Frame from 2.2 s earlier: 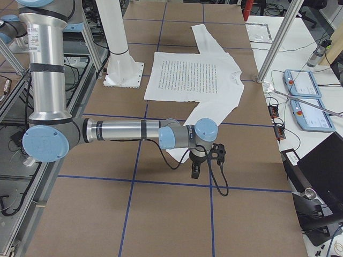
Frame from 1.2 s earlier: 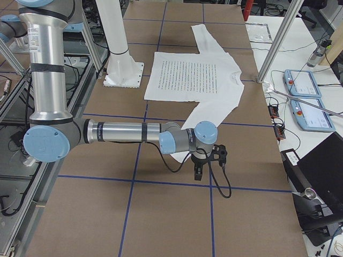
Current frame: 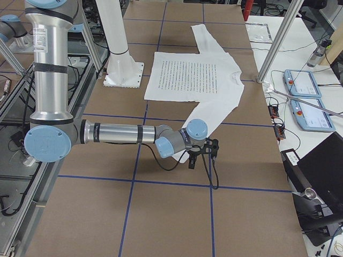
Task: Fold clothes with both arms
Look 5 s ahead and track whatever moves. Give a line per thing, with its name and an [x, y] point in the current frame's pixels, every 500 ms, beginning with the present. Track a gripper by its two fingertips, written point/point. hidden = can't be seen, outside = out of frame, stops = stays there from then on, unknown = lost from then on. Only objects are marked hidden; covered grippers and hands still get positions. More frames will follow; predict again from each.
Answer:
white long-sleeve printed shirt: [200, 85] [200, 85] [200, 85] [200, 85] [200, 85] [200, 85] [200, 85] [200, 84] [200, 82] [198, 78] [197, 74]
robot's right gripper: [194, 149]/[191, 165] [187, 148]/[184, 162] [183, 150]/[180, 163] [184, 153]/[180, 165] [185, 155]/[181, 166] [184, 156]/[181, 166] [182, 161]/[182, 161] [183, 149]/[183, 150] [199, 115]/[199, 115] [218, 66]/[218, 66] [218, 42]/[218, 42]

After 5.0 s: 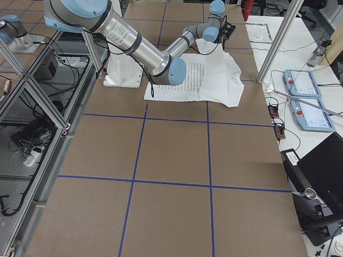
robot's left gripper: outside outside outside [202, 8]/[200, 11] [204, 18]/[202, 22] [203, 23]/[201, 27] [203, 23]/[201, 26] [203, 23]/[202, 26] [203, 23]/[201, 27] [202, 24]/[201, 28] [201, 26]/[201, 27]
robot's right gripper: [219, 42]/[219, 43] [213, 43]/[213, 43] [212, 40]/[209, 46] [217, 39]/[210, 49] [219, 53]/[212, 64] [218, 56]/[212, 67] stops

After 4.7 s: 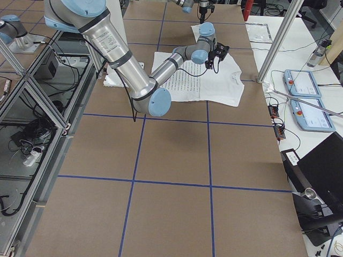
robot's left gripper: [202, 25]/[201, 28] [202, 27]/[202, 27] [203, 27]/[203, 27] [202, 37]/[202, 37] [201, 59]/[201, 59] [198, 79]/[198, 79] [197, 87]/[197, 87] [197, 87]/[199, 88] [195, 75]/[196, 76] [192, 55]/[192, 56] [189, 46]/[188, 46]
robot's right gripper: [218, 58]/[211, 69] [218, 57]/[212, 68] [222, 66]/[215, 77] [224, 93]/[219, 107] [220, 114]/[217, 129] [219, 116]/[217, 131] [219, 116]/[216, 131] [219, 115]/[216, 130] [206, 101]/[200, 114] [181, 87]/[173, 97] [160, 89]/[152, 97]

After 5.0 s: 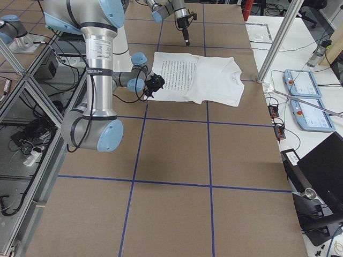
robot's left gripper: [189, 46]/[188, 46] [190, 45]/[189, 46] [190, 45]/[189, 46] [190, 45]/[189, 46] [190, 45]/[189, 46] [190, 45]/[189, 46] [186, 42]/[186, 44] [174, 42]/[175, 44] [167, 43]/[169, 46] [161, 46]/[164, 50] [157, 50]/[159, 54]
robot's right gripper: [161, 89]/[153, 97] [152, 91]/[142, 99] [148, 92]/[139, 99] [148, 93]/[140, 99] [148, 95]/[142, 99] [147, 97]/[146, 97] [149, 94]/[148, 94] [146, 93]/[146, 94] stops

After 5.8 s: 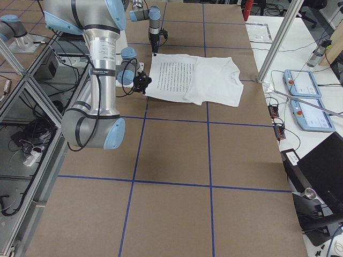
white long-sleeve printed shirt: [195, 79] [195, 79] [194, 79] [194, 79] [194, 79] [190, 77] [190, 77] [195, 79] [201, 79] [207, 78] [209, 78]
robot's left gripper: [153, 52]/[155, 57] [152, 53]/[153, 57] [152, 54]/[153, 57] [152, 55]/[152, 55] [151, 53]/[151, 53] [144, 48]/[144, 48] [147, 42]/[147, 42] [171, 44]/[171, 44] [195, 46]/[195, 46] [212, 50]/[212, 50] [219, 47]/[219, 47]
robot's right gripper: [145, 94]/[144, 94] [145, 93]/[145, 93] [145, 93]/[145, 93] [145, 93]/[145, 93] [145, 93]/[145, 93] [141, 93]/[141, 93] [148, 86]/[148, 86] [176, 80]/[175, 80] [203, 86]/[203, 86] [224, 90]/[224, 90] [230, 94]/[230, 94]

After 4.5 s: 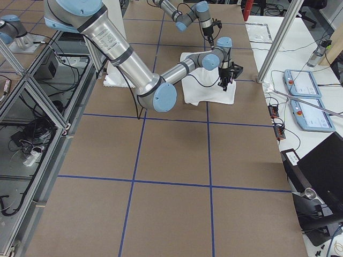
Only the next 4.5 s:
white long-sleeve printed shirt: [207, 78] [209, 78] [210, 78] [210, 79] [211, 79] [211, 80] [210, 80] [210, 80] [205, 81] [193, 86]
robot's left gripper: [213, 50]/[213, 50] [219, 47]/[219, 47] [222, 48]/[222, 48] [223, 47]/[223, 48] [217, 40]/[218, 43] [215, 38]/[216, 42] [215, 38]/[216, 41] [215, 38]/[217, 41] [215, 38]/[216, 42] [211, 38]/[212, 41]
robot's right gripper: [225, 91]/[225, 91] [231, 94]/[230, 94] [231, 96]/[231, 97] [232, 94]/[230, 96] [217, 88]/[208, 97] [199, 94]/[190, 101] [196, 100]/[190, 104] [193, 100]/[191, 102] [183, 95]/[183, 95] [153, 90]/[153, 90]

